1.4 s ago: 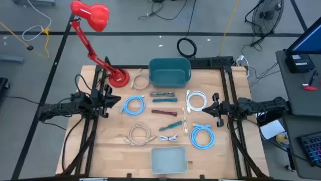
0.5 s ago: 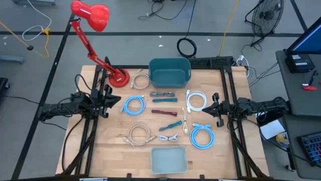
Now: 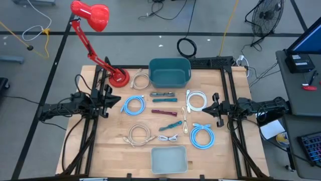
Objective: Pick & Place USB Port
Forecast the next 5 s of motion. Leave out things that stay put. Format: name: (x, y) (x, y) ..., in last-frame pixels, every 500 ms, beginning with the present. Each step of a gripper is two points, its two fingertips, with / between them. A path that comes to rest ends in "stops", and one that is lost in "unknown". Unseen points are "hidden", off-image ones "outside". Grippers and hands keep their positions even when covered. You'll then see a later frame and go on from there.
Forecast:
robot's left gripper: (121, 98)/(121, 99) (121, 98)/(121, 99) (121, 98)/(121, 99) (119, 87)/(120, 88) (99, 70)/(99, 71) (98, 68)/(97, 69) (120, 71)/(120, 74) (121, 79)/(123, 84) (122, 87)/(124, 92) (126, 90)/(128, 94) (126, 91)/(128, 96)
robot's right gripper: (201, 111)/(201, 111) (201, 108)/(201, 108) (222, 81)/(222, 81) (235, 72)/(235, 72) (241, 67)/(241, 67) (218, 69)/(218, 68) (189, 90)/(192, 84) (174, 109)/(176, 103) (171, 116)/(172, 110) (168, 114)/(169, 109) (166, 117)/(166, 112)

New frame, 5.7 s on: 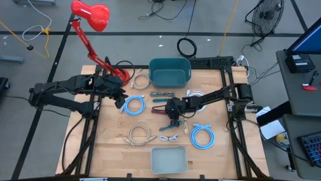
maroon bundled cable: (165, 113) (163, 104) (162, 95) (162, 89) (162, 89) (162, 88) (160, 92) (158, 96) (163, 106) (172, 121) (182, 137)
robot's left gripper: (126, 92)/(129, 96) (127, 91)/(129, 95) (132, 88)/(134, 92) (148, 88)/(149, 91) (159, 85)/(159, 89) (159, 85)/(159, 89) (160, 86)/(159, 89) (159, 88)/(159, 89) (153, 106)/(153, 106) (155, 122)/(155, 122) (183, 137)/(183, 138)
robot's right gripper: (168, 116)/(168, 114) (166, 115)/(166, 114) (160, 104)/(160, 103) (167, 94)/(167, 93) (166, 94)/(166, 93) (165, 94)/(165, 93) (163, 95)/(163, 94) (163, 95)/(163, 93) (176, 88)/(177, 83) (194, 90)/(194, 86) (206, 103)/(205, 99)

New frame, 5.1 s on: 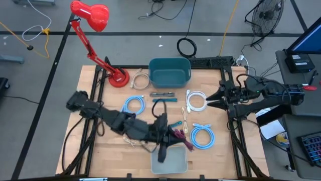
maroon bundled cable: (184, 140) (178, 153) hidden hidden (169, 159) (168, 163) stops
robot's left gripper: (186, 140)/(186, 140) (176, 158)/(176, 158) (166, 157)/(166, 158) (167, 161)/(167, 162) (172, 160)/(172, 161) (169, 164)/(169, 164) (170, 163)/(170, 166) (171, 158)/(171, 162) (182, 125)/(183, 128) (172, 88)/(172, 92) (164, 89)/(164, 92)
robot's right gripper: (208, 105)/(206, 100) (213, 105)/(211, 101) (212, 105)/(211, 100) (203, 109)/(203, 105) (201, 110)/(200, 106) (201, 110)/(200, 106) (201, 110)/(201, 106) (201, 110)/(201, 106) (201, 110)/(201, 106) (200, 92)/(201, 88) (202, 80)/(204, 76)

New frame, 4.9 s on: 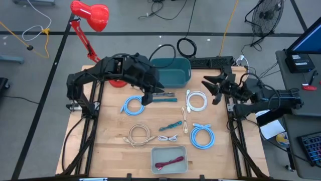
robot's left gripper: (164, 87)/(164, 91) (156, 91)/(157, 94) (144, 88)/(146, 90) (133, 79)/(135, 80) (133, 79)/(137, 80) (132, 78)/(137, 80) (134, 78)/(138, 80) (134, 76)/(139, 78) (134, 77)/(137, 80) (133, 75)/(137, 79) (132, 74)/(137, 79)
robot's right gripper: (202, 81)/(204, 77) (202, 78)/(204, 74) (199, 79)/(201, 75) (195, 80)/(197, 77) (195, 80)/(197, 77) (195, 80)/(197, 77) (195, 80)/(197, 77) (195, 79)/(198, 76) (196, 78)/(198, 75) stops

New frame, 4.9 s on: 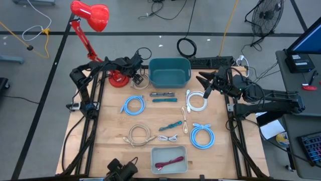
beige coiled cable: (140, 80) (141, 82) (141, 83) (137, 84) (135, 80) (142, 81) (152, 84) (160, 86) (161, 86) stops
robot's left gripper: (132, 74)/(137, 78) (133, 77)/(137, 81) (137, 78)/(138, 79) (132, 79)/(133, 79) (130, 72)/(130, 73) (131, 74)/(131, 75) (146, 73)/(147, 74) (156, 78)/(157, 79) (159, 77)/(160, 78) stops
robot's right gripper: (196, 76)/(199, 73) (196, 76)/(198, 73) (196, 76)/(199, 73) (196, 76)/(199, 73) (192, 80)/(194, 77) (181, 88)/(184, 86) (173, 91)/(174, 90) (172, 90)/(174, 89) (170, 90)/(172, 89) (169, 90)/(170, 90) (169, 88)/(170, 87)

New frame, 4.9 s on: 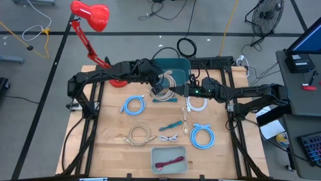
beige coiled cable: (163, 86) (162, 86) (162, 84) (163, 80) (166, 74) (166, 71) (165, 72) (165, 72) (166, 73) (168, 75) (171, 77)
robot's left gripper: (159, 77)/(160, 78) (159, 77)/(160, 79) (158, 76)/(159, 78) (154, 67)/(156, 70) (143, 61)/(145, 63) (144, 64)/(146, 66) (145, 69)/(146, 71) stops
robot's right gripper: (169, 88)/(170, 88) (170, 87)/(170, 87) (170, 87)/(170, 87) (171, 82)/(171, 82) (172, 78)/(172, 78) (173, 71)/(173, 71) (169, 73)/(170, 73) (170, 73)/(170, 73) (170, 74)/(171, 74) (169, 74)/(171, 74) (167, 76)/(170, 76)

